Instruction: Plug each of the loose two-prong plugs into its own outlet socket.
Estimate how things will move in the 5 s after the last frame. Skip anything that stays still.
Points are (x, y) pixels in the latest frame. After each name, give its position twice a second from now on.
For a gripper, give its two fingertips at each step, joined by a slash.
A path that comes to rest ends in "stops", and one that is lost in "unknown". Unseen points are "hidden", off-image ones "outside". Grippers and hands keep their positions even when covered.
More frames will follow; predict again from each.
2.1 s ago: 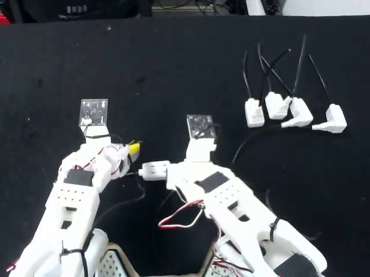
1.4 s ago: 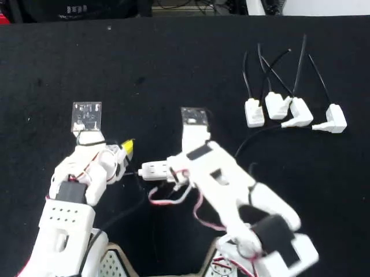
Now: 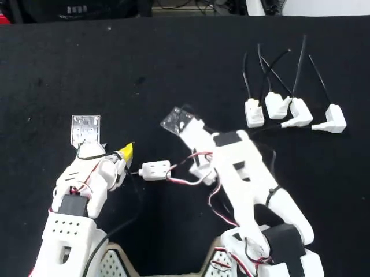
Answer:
left gripper: (132, 144)/(125, 148) (132, 144)/(125, 148) (132, 144)/(125, 148) (131, 143)/(124, 148) (133, 145)/(126, 149) (140, 149)/(133, 153) (139, 149)/(132, 153) (137, 148)/(131, 151) (136, 146)/(129, 150) (134, 145)/(127, 149) (132, 145)/(125, 149)
right gripper: (208, 180)/(216, 172) (208, 184)/(217, 176) (207, 181)/(216, 173) (176, 174)/(183, 166) (156, 170)/(163, 162) (154, 172)/(161, 164) (152, 170)/(159, 162) (160, 170)/(167, 162) (167, 171)/(175, 163) (173, 171)/(180, 163) (169, 168)/(177, 160)

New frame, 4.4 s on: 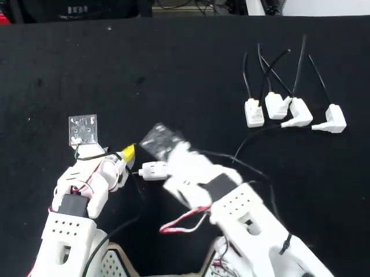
white two-prong plug with black cord: hidden hidden hidden (168, 159) (165, 161) (162, 163) (165, 163) (171, 159) (169, 158) (165, 161) (165, 158)
left gripper: (134, 145)/(127, 149) (132, 145)/(126, 149) (130, 145)/(124, 149) (126, 144)/(119, 148) (109, 141)/(103, 145) (92, 138)/(87, 143) (81, 136)/(77, 141) stops
right gripper: (173, 172)/(181, 164) (170, 169)/(178, 161) (166, 166)/(175, 158) (162, 163)/(172, 156) (159, 164)/(169, 157) (156, 165)/(166, 159) (160, 166)/(170, 159) (165, 162)/(176, 155) (164, 160)/(174, 154) (159, 163)/(169, 157) (160, 161)/(170, 154)

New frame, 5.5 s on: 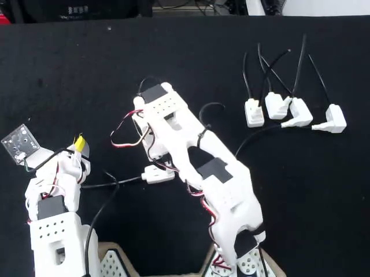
white outlet socket with black cord: (158, 173) (158, 168) (158, 167) (162, 174) (192, 142) (219, 125) (227, 125) stops
white two-prong plug with black cord: (165, 163) (164, 160) (164, 161) (167, 168) hidden (229, 123) (231, 126) hidden hidden (231, 127) (231, 127)
left gripper: (81, 136)/(77, 141) (81, 136)/(77, 141) (68, 138)/(65, 143) (63, 139)/(61, 145) (62, 139)/(60, 145) (62, 139)/(60, 145) (62, 139)/(60, 145) (63, 141)/(60, 146) (66, 139)/(62, 142) (82, 161)/(77, 163) (100, 186)/(95, 187)
right gripper: (160, 165)/(171, 158) (159, 164)/(169, 156) (162, 166)/(165, 155) (167, 174)/(167, 162) (193, 145)/(200, 137) (218, 126)/(229, 123) (220, 113)/(238, 112) (224, 113)/(242, 111) (226, 117)/(242, 115) (226, 151)/(239, 149) (226, 182)/(236, 180)

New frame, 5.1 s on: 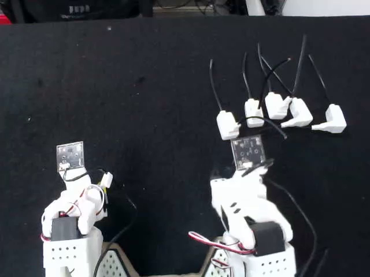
right gripper: (225, 188)/(236, 186) (223, 194)/(233, 193) (238, 195)/(248, 196) stops

